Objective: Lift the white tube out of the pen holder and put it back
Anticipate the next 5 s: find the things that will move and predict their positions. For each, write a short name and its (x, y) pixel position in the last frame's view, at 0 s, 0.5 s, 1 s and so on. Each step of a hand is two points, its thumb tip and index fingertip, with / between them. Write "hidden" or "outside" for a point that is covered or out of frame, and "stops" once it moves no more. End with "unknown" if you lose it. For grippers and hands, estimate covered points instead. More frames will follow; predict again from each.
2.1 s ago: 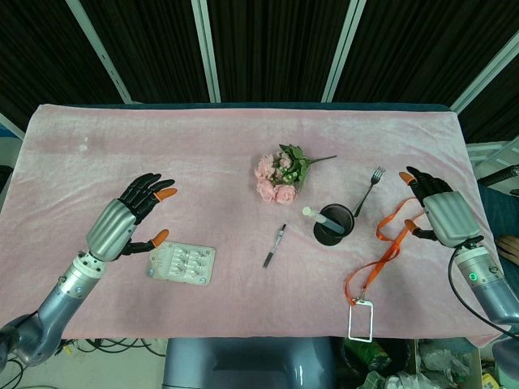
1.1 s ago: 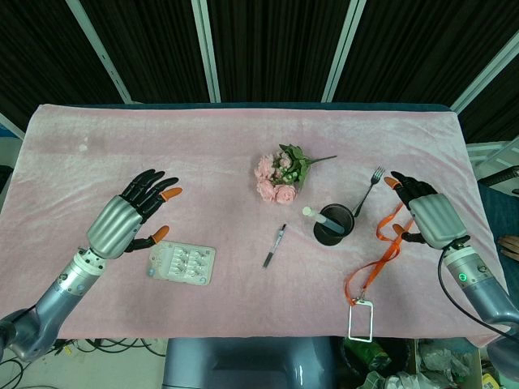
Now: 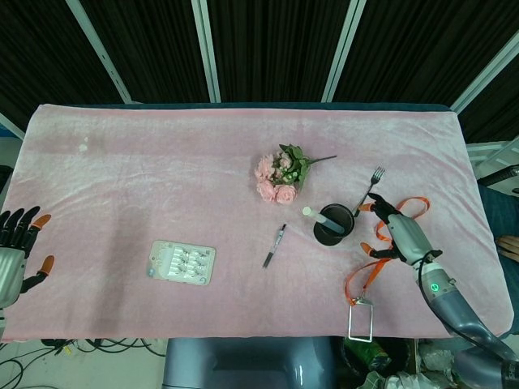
white tube: (323, 220) (323, 220) (322, 220) (320, 219) (320, 216) (320, 213) (320, 200) (331, 186) (349, 192) (312, 229) (296, 229)
left robot hand: (52, 257)/(49, 216) (49, 255)/(45, 214) (47, 253)/(43, 213) (44, 252)/(39, 211) (43, 252)/(37, 211) (41, 252)/(35, 211) (39, 251)/(32, 209) (37, 251)/(29, 210) stops
right robot hand: (362, 243)/(359, 207) (339, 234)/(335, 209) (325, 229)/(322, 213) (322, 226)/(320, 214) (323, 224)/(322, 213) (322, 222)/(322, 211) (320, 211)/(322, 197) (326, 197)/(326, 181) (341, 203)/(340, 187) (310, 238)/(308, 224) (295, 238)/(293, 225)

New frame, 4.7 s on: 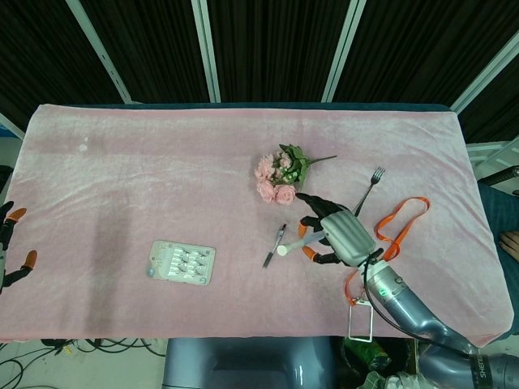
white tube: (302, 241) (292, 218) (303, 217) (295, 240) (290, 237) (305, 218) (307, 212) (313, 204) (332, 187) (334, 193) (331, 206)
right robot hand: (304, 247)/(301, 236) (287, 230)/(286, 215) (298, 229)/(295, 215) (297, 253)/(293, 235) (294, 241)/(290, 230) (304, 226)/(299, 213) (306, 221)/(302, 207) (315, 212)/(315, 199) (332, 199)/(335, 184) (334, 205)/(337, 192) (331, 215)/(334, 202)

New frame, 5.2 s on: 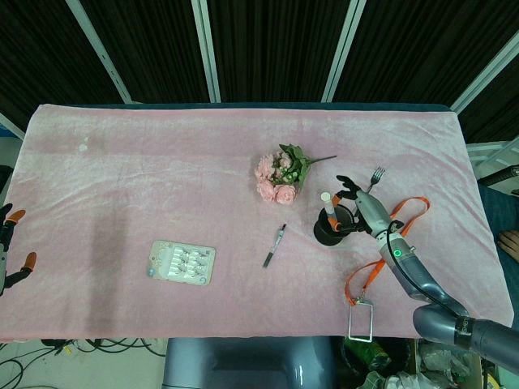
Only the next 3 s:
right robot hand: (330, 219)/(332, 206) (328, 224)/(328, 213) (328, 227)/(328, 216) (331, 226)/(327, 214) (338, 220)/(332, 205) (362, 215)/(359, 182) (407, 246)/(411, 204)

